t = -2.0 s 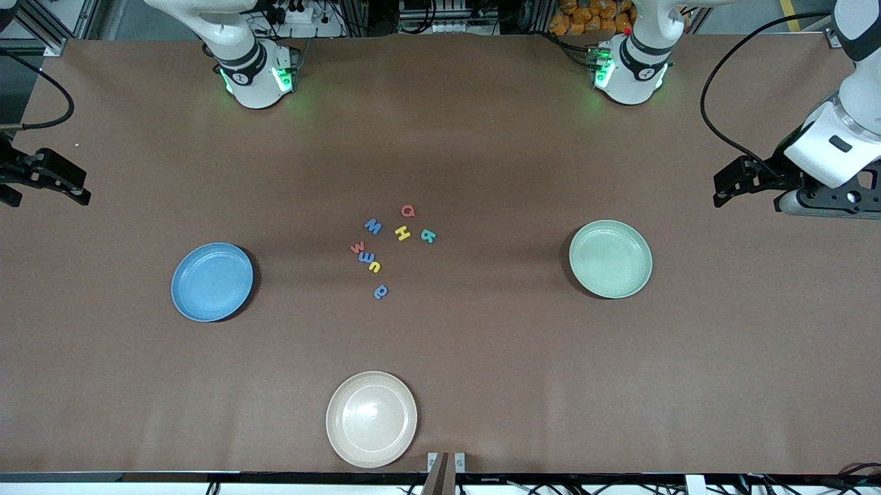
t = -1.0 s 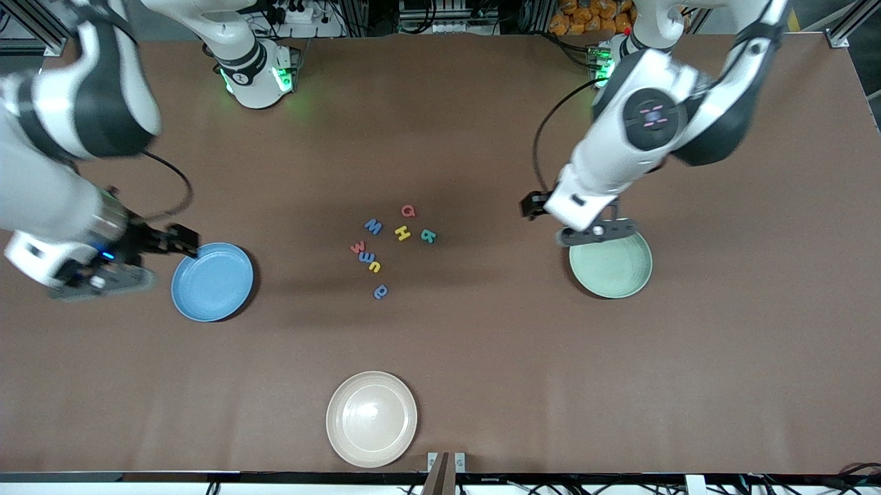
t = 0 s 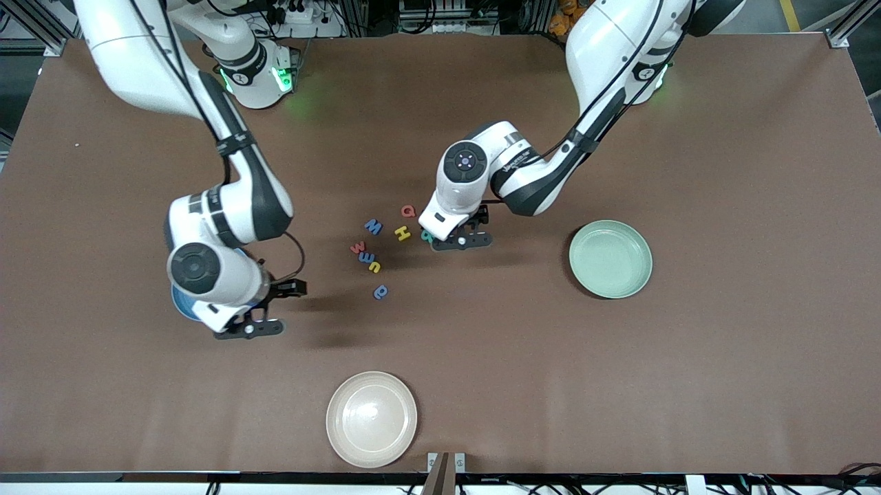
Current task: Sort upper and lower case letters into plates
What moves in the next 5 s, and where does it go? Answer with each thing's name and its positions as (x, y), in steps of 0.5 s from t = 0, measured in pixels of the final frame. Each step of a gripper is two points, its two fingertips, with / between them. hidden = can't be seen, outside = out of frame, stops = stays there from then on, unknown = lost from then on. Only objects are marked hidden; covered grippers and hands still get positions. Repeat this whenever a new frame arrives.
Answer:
teal letter R: (428, 235) hidden hidden hidden hidden hidden hidden hidden hidden hidden (603, 257)
robot's left gripper: (433, 230)/(469, 226) (416, 224)/(450, 224) (417, 236)/(448, 236) (414, 234)/(440, 235) (419, 238)/(434, 238) (427, 248)/(442, 248) (497, 272)/(513, 275) (570, 261)/(587, 264) (594, 255)/(618, 260) (555, 252)/(591, 256) (525, 251)/(561, 253)
robot's right gripper: (255, 296)/(296, 293) (209, 299)/(248, 301) (210, 301)/(248, 303) (236, 299)/(275, 298) (246, 297)/(284, 296) (268, 292)/(306, 288) (309, 288)/(346, 276) (354, 289)/(381, 262) (355, 289)/(378, 262) (361, 284)/(383, 256) (362, 282)/(383, 255)

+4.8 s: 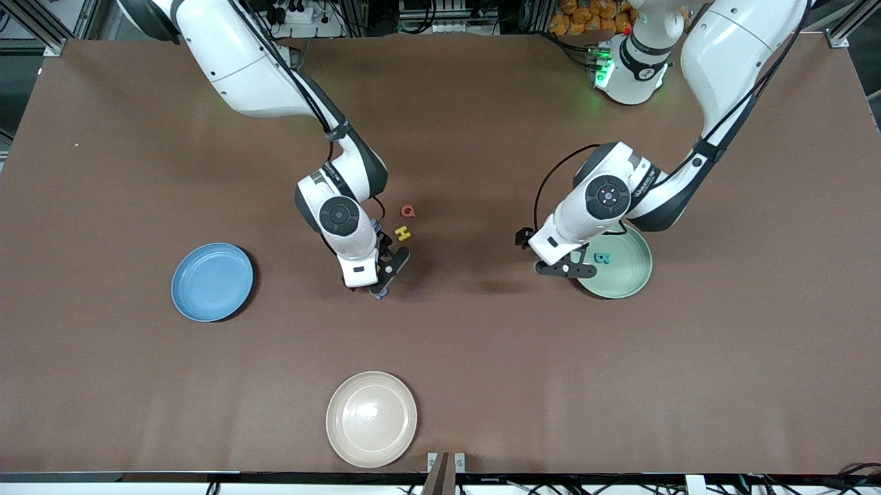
robot's left gripper: (524, 248)/(561, 250) (521, 251)/(557, 254) (521, 252)/(557, 254) (514, 254)/(550, 255) (439, 231)/(476, 230) (397, 225)/(432, 225) (392, 223)/(426, 224) (399, 218)/(433, 216) (397, 214)/(427, 212) (399, 215)/(423, 213) (397, 214)/(419, 213)
robot's right gripper: (362, 282)/(383, 255) (366, 279)/(382, 260) (370, 275)/(376, 267) (317, 290)/(326, 283) (224, 285)/(235, 280) (197, 279)/(219, 273) (188, 282)/(226, 271) stops

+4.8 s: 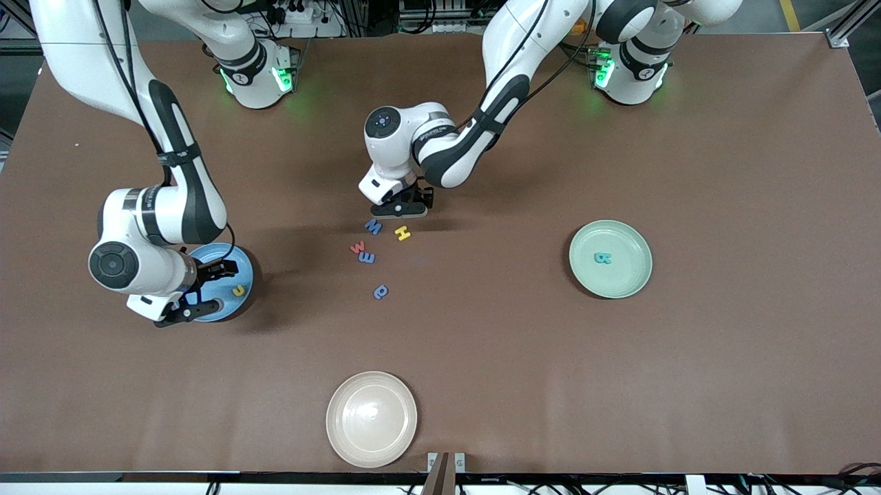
robot's left gripper: (397, 214)/(420, 213) (399, 214)/(412, 214) (402, 218)/(414, 217) (442, 238)/(455, 238) (529, 257)/(543, 258) (577, 253)/(590, 255) (579, 250)/(606, 254) (569, 247)/(606, 254) (562, 249)/(599, 256) (541, 247)/(578, 253) (514, 253)/(552, 260)
robot's right gripper: (193, 284)/(230, 273) (194, 284)/(231, 273) (231, 282)/(268, 273) (302, 267)/(337, 257) (351, 267)/(381, 247) (350, 271)/(373, 245) (352, 276)/(372, 248) (352, 276)/(371, 248) (354, 277)/(373, 249) (360, 271)/(369, 258) (356, 270)/(363, 260)

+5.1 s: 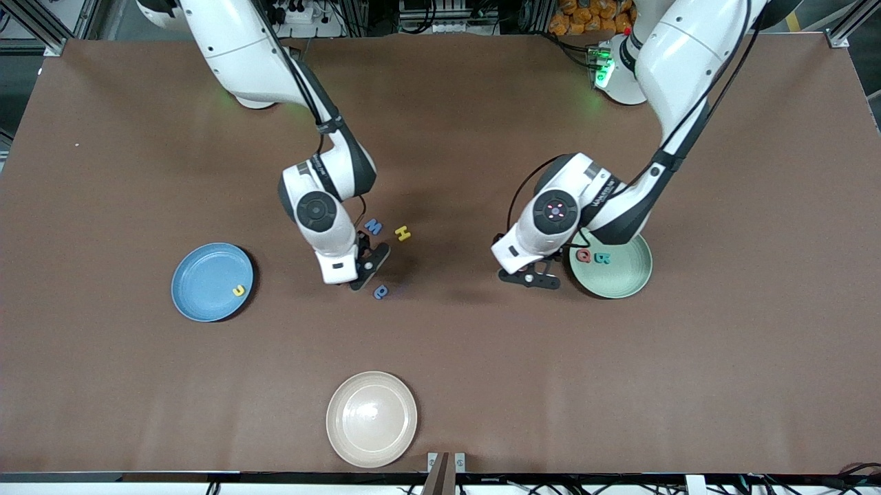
robot's left gripper: (504, 252)/(541, 258) (488, 253)/(524, 260) (461, 252)/(498, 259) (421, 241)/(457, 254) (396, 247)/(431, 262) (388, 244)/(422, 260) (376, 227)/(408, 245) (389, 239)/(415, 262) (387, 238)/(410, 262) (391, 231)/(413, 255) (392, 229)/(410, 250)
robot's right gripper: (349, 272)/(356, 262) (259, 297)/(271, 289) (204, 287)/(217, 281) (181, 286)/(217, 271) (197, 287)/(232, 273) (207, 292)/(242, 280) (210, 293)/(247, 285) (204, 294)/(241, 287) (198, 294)/(235, 288) stops

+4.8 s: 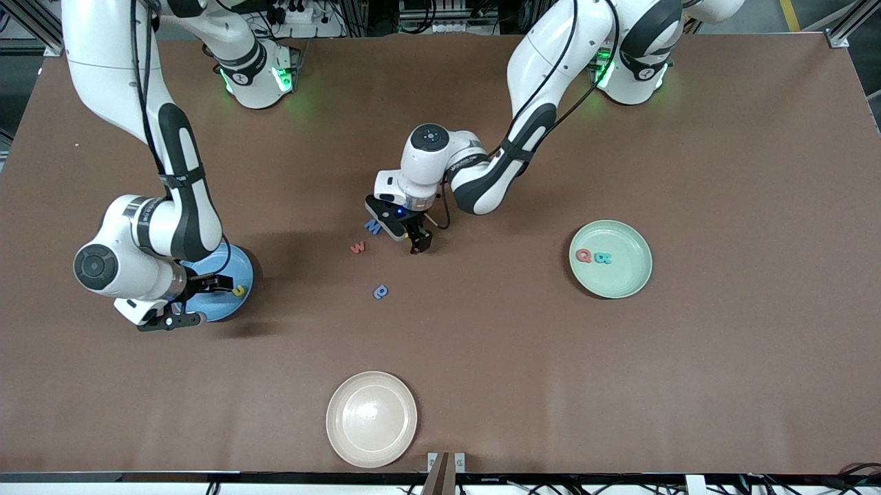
robot's left gripper: (392, 229)/(412, 251) (393, 229)/(410, 249) (394, 230)/(408, 246) (395, 233)/(403, 242) (426, 250)/(435, 258) (516, 264)/(526, 272) (595, 254)/(606, 262) (604, 250)/(614, 257) (607, 243)/(638, 263) (612, 225)/(647, 247) (614, 222)/(651, 246)
robot's right gripper: (191, 292)/(228, 287) (193, 292)/(229, 287) (198, 291)/(235, 286) (209, 289)/(245, 284) (239, 284)/(275, 284) (283, 256)/(318, 266) (322, 239)/(354, 253) (326, 236)/(352, 258) (342, 237)/(365, 259) (346, 237)/(369, 259) (356, 248)/(366, 258)

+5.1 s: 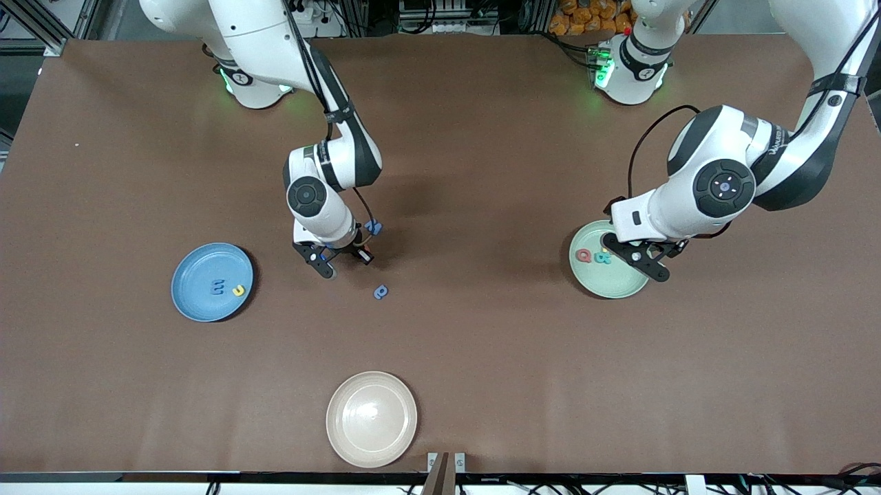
robot's left gripper: (614, 222)/(651, 247) (615, 224)/(653, 248) (616, 224)/(653, 249) (615, 224)/(653, 249) (615, 224)/(653, 249) (604, 225)/(642, 252) (513, 222)/(548, 248) (510, 227)/(548, 249) (538, 228)/(578, 248) (550, 226)/(590, 245) (552, 227)/(592, 245)
robot's right gripper: (357, 250)/(365, 257) (358, 252)/(365, 259) (302, 274)/(311, 278) (232, 281)/(242, 284) (200, 282)/(224, 283) (228, 286)/(264, 293) (297, 285)/(330, 300) (356, 278)/(384, 299) (367, 280)/(394, 301) (366, 282)/(392, 301) (378, 291)/(386, 297)

